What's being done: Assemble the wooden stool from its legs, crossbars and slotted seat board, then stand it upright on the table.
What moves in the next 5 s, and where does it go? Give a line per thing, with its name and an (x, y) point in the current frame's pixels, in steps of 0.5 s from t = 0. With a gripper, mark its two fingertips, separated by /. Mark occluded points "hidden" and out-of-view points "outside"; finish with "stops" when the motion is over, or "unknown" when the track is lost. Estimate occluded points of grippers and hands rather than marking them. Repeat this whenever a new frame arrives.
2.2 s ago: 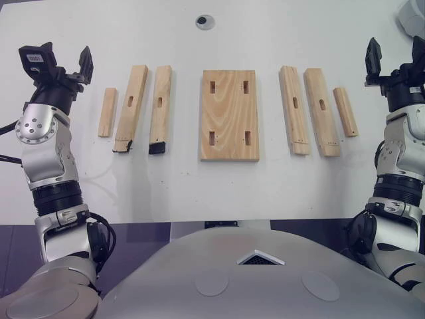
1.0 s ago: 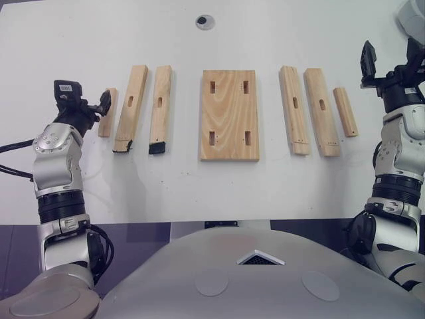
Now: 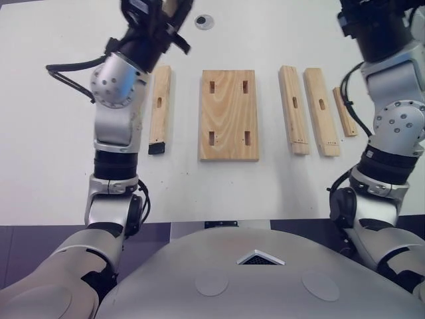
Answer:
short wooden crossbar: (172, 2) (221, 2) (241, 2) (283, 14) (330, 50) (325, 78) (322, 81) (320, 84) (318, 84) (318, 83) (322, 83)
slotted wooden leg: (295, 110) (295, 110) (295, 110) (295, 110) (295, 110) (296, 110) (300, 110) (304, 110) stops
left gripper: (170, 0)/(194, 0) (222, 0)/(246, 0) (237, 0)/(259, 2) (192, 0)/(229, 2) (102, 0)/(158, 0) (77, 0)/(125, 0) stops
right gripper: (342, 0)/(372, 0) (292, 0)/(317, 0) (277, 0)/(293, 0) (303, 2)/(313, 4) (341, 25)/(351, 30) (331, 59)/(340, 63) (326, 64)/(336, 67) (322, 68)/(332, 72) (314, 78)/(330, 78) (306, 93)/(328, 90) (302, 114)/(326, 111)

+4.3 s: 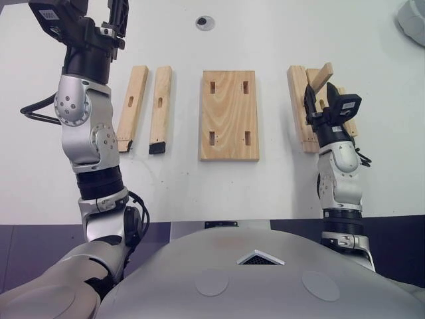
short wooden crossbar: (317, 83) (320, 83) (324, 84) (323, 75) (254, 16) hidden (198, 1) (201, 5) (208, 28) (213, 42) (218, 57)
slotted wooden leg: (303, 109) (303, 108) (303, 108) (306, 97) (258, 35) (235, 11) (212, 19) (204, 23) (166, 40) (169, 48) (171, 56)
wide slotted wooden leg: (323, 112) (328, 112) (332, 112) stops
left gripper: (80, 0)/(123, 0) (79, 0)/(123, 0) (78, 0)/(122, 0) (80, 0)/(123, 0) (121, 0)/(147, 0) (142, 0)/(162, 0) (153, 0)/(166, 0) (150, 0)/(155, 0) (131, 2)/(139, 1) (136, 12)/(147, 7) (142, 22)/(155, 13)
right gripper: (308, 84)/(329, 82) (304, 106)/(327, 103) (299, 127)/(324, 123) (302, 121)/(323, 117) (268, 60)/(287, 43) (246, 41)/(268, 18) (227, 49)/(248, 24) (233, 64)/(252, 38) (246, 127)/(262, 95) (232, 134)/(244, 102) (218, 142)/(227, 110)

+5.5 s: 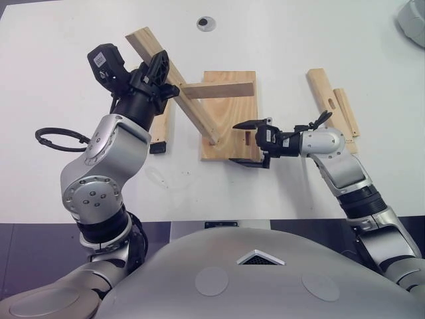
short wooden crossbar: (217, 90) (217, 66) (215, 73) (212, 80) (216, 81) (216, 77) (218, 80) (218, 82) (216, 83) (222, 83) (222, 86)
slotted wooden leg: (175, 86) (169, 62) (169, 68) (168, 74) (171, 71) (169, 68) (171, 70) (172, 70) (171, 70) (176, 69) (177, 73)
slotted wooden seat board: (230, 116) (227, 106) stops
left gripper: (152, 58)/(165, 50) (144, 27)/(159, 19) (143, 36)/(158, 28) (142, 45)/(158, 37) (147, 43)/(165, 34) (144, 40)/(163, 30) (147, 43)/(165, 33) (148, 43)/(167, 33) (148, 43)/(167, 33) (155, 41)/(174, 31) (157, 46)/(175, 37)
right gripper: (228, 159)/(232, 127) (216, 142)/(223, 109) (242, 121)/(258, 91) (268, 100)/(293, 73) (268, 98)/(295, 72) (266, 98)/(294, 73) (266, 99)/(292, 74) (267, 100)/(293, 76) stops

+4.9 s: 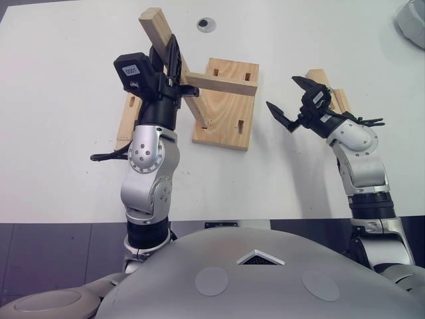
short wooden crossbar: (221, 84) (226, 95) (231, 105) (230, 101) (227, 99) stops
slotted wooden leg: (176, 70) (183, 81) (189, 89) (188, 84) (184, 80) stops
wooden leg with black taped tip: hidden hidden (160, 111) (160, 111) (158, 110) (156, 110) (152, 110) (149, 110) hidden hidden hidden
left gripper: (155, 43)/(173, 34) (164, 58)/(183, 51) (172, 70)/(191, 63) (172, 64)/(191, 58) (171, 71)/(193, 68) (162, 86)/(184, 85) (151, 103)/(171, 102) (139, 119)/(159, 119) (164, 90)/(184, 90) (198, 49)/(220, 49) (232, 8)/(255, 8)
right gripper: (266, 101)/(292, 77) (270, 104)/(294, 80) (273, 107)/(296, 82) (272, 104)/(296, 80) (272, 102)/(297, 78) (273, 103)/(299, 81) (276, 105)/(302, 85) (278, 107)/(304, 88) outside outside outside

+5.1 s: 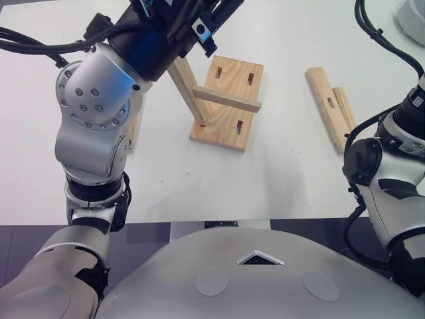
short wooden crossbar: (226, 99) (226, 99) (226, 99) (226, 99) (231, 101) (243, 103) (252, 104) (262, 102) (273, 97) (279, 92) (284, 91)
slotted wooden leg: (183, 79) (183, 79) (183, 79) (183, 79) (188, 82) (200, 87) (209, 90) (221, 91) (233, 90) (237, 89) (244, 88)
wooden leg with black taped tip: hidden hidden hidden (355, 13) (341, 83) (334, 94) (331, 97) (332, 91) (330, 83) (325, 76) (329, 78)
slotted wooden seat board: (227, 104) (227, 104) (227, 104) (227, 104) (230, 105) (235, 107) (240, 107) (245, 107) (251, 104) (253, 103) (256, 102)
left gripper: (239, 0)/(262, 0) (232, 0)/(256, 0) (193, 0)/(251, 0) (13, 0)/(76, 0) (158, 103)/(184, 125) (184, 106)/(207, 130) (193, 106)/(216, 130) (191, 109)/(215, 131) (186, 109)/(210, 130) (186, 96)/(211, 116) (191, 77)/(220, 94)
right gripper: outside outside outside (408, 0)/(420, 0) (381, 50)/(389, 57) (372, 62)/(380, 68) (368, 62)/(377, 68) (363, 54)/(374, 61) (350, 44)/(367, 52) (338, 35)/(360, 41) (343, 41)/(366, 47)

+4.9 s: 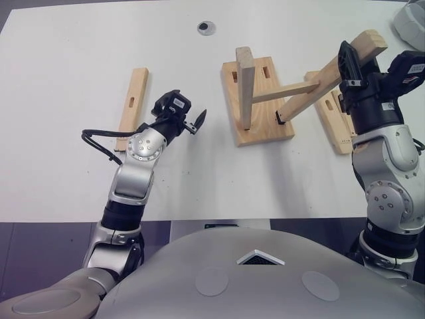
short wooden crossbar: (285, 91) (282, 91) (279, 90) (277, 88) (275, 87) (274, 87) (275, 89) (280, 88) (281, 88) (271, 91) (262, 96)
slotted wooden leg: (245, 88) (242, 88) (239, 87) (237, 85) (234, 85) (230, 90) (235, 84) (240, 83) (242, 83) (231, 81) (221, 85)
wooden leg with black taped tip: (329, 78) (326, 77) (324, 77) (323, 77) (322, 75) (321, 67) (322, 77) (326, 74) (328, 75) (319, 80) (310, 84)
slotted wooden seat board: (256, 102) (254, 101) (253, 100) (251, 99) (252, 97) (256, 94) (250, 97) (253, 95) (255, 95) (251, 97) (245, 100)
left gripper: (179, 90)/(206, 110) (236, 26)/(277, 31) (313, 0)/(343, 8) (314, 12)/(335, 43) (305, 22)/(320, 71) (307, 11)/(326, 58) (274, 0)/(308, 29) (149, 0)/(207, 8) (111, 6)/(171, 4) (145, 9)/(198, 8) (155, 26)/(206, 29)
right gripper: (344, 41)/(367, 47) (339, 41)/(361, 47) (337, 41)/(359, 47) (335, 41)/(358, 48) (332, 38)/(356, 45) (325, 30)/(352, 36) (331, 43)/(357, 49) (326, 45)/(364, 50) (381, 18)/(402, 20) (367, 14)/(391, 4) (327, 32)/(361, 14)

